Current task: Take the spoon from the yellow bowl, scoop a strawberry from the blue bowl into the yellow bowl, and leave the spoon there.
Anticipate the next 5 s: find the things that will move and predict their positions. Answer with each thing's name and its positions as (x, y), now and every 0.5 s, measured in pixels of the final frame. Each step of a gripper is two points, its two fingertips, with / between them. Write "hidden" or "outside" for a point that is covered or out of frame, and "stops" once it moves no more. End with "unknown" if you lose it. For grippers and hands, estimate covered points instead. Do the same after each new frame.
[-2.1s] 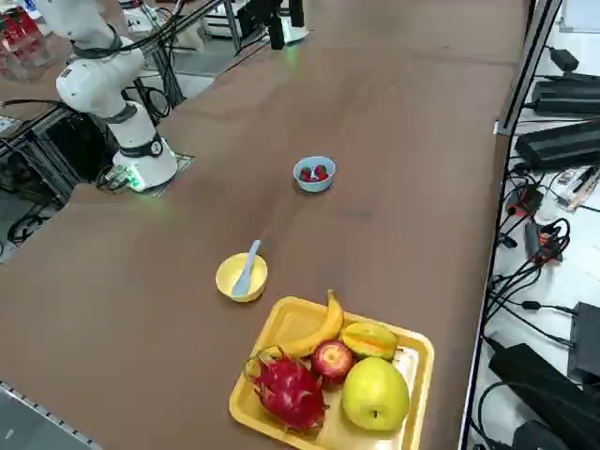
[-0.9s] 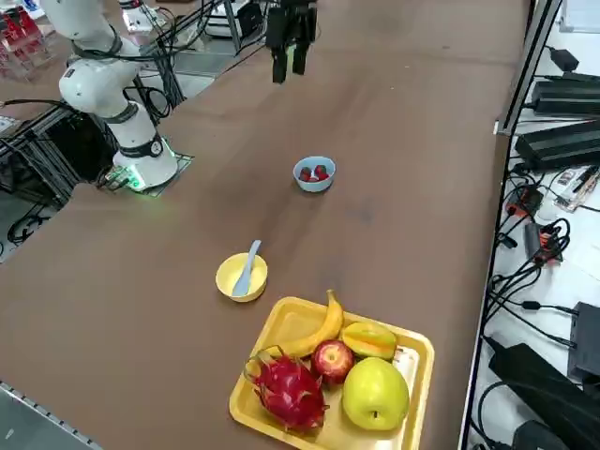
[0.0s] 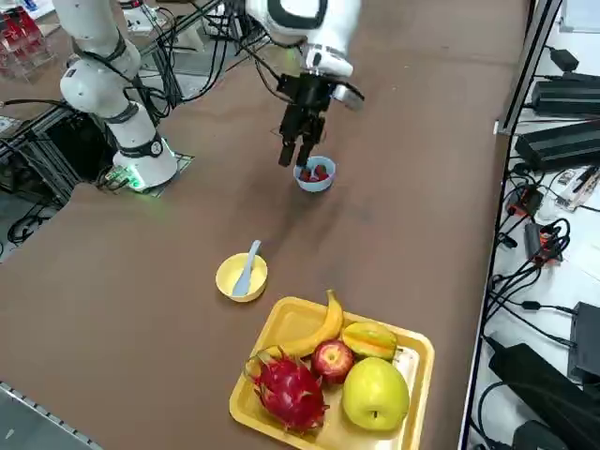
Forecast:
gripper: (284, 165)/(301, 168) (285, 190)/(300, 200) (275, 207)/(285, 219) (266, 215)/(275, 230) (264, 221)/(271, 236) (261, 226)/(268, 240) (258, 230)/(264, 244) (255, 234)/(261, 248) (252, 239)/(259, 252) stops

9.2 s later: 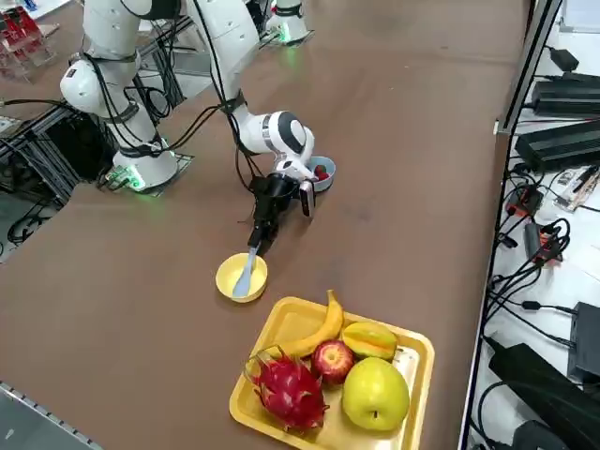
light blue plastic spoon: (245, 277) (245, 277) (245, 277) (247, 275) (250, 271) (268, 227) (290, 183) (307, 156) (316, 148) (326, 140) (317, 142)
gripper: (252, 247)/(255, 254) (252, 247)/(255, 254) (253, 248)/(255, 252) (257, 248)/(258, 250) (264, 240)/(264, 242) (283, 199)/(284, 202) (302, 152)/(304, 154) (318, 125)/(321, 126) (326, 119)/(330, 120) (326, 120)/(329, 120) (318, 123)/(321, 123)

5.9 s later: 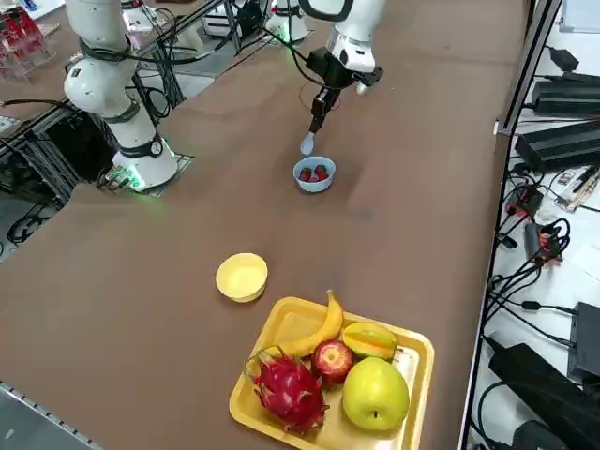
light blue plastic spoon: (307, 143) (311, 148) (314, 153) (315, 157) (314, 159) stops
gripper: (314, 131)/(315, 129) (320, 137)/(321, 135) (323, 140)/(324, 139) (323, 143)/(324, 142) (322, 145)/(323, 143) (320, 149)/(321, 147) (321, 151)/(322, 150) (323, 150)/(323, 149) stops

